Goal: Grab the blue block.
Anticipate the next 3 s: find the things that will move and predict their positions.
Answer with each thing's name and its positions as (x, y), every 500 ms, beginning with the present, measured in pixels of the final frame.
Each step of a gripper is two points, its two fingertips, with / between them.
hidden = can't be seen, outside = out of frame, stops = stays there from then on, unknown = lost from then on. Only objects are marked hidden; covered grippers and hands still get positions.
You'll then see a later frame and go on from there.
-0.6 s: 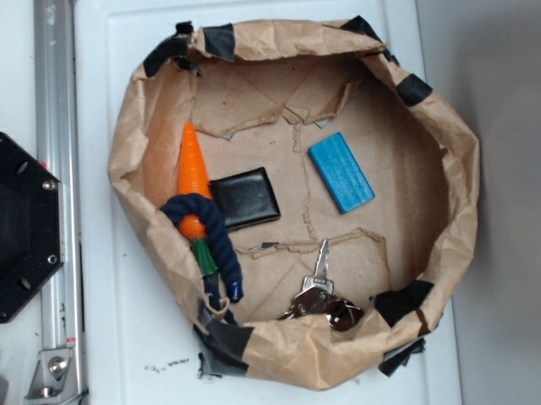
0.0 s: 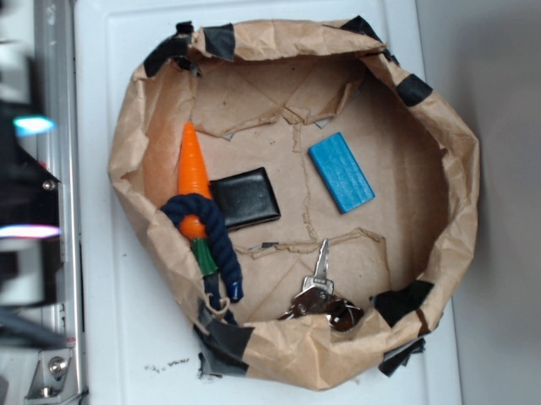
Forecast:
blue block: (341, 172) (341, 172) (341, 172) (341, 172) (339, 173) (332, 166) (324, 142)
black robot gripper: outside (263, 278)/(264, 118) (297, 228)/(293, 114) (329, 221)/(318, 123) (347, 215)/(331, 134) (341, 202)/(328, 139) (333, 177)/(325, 116)

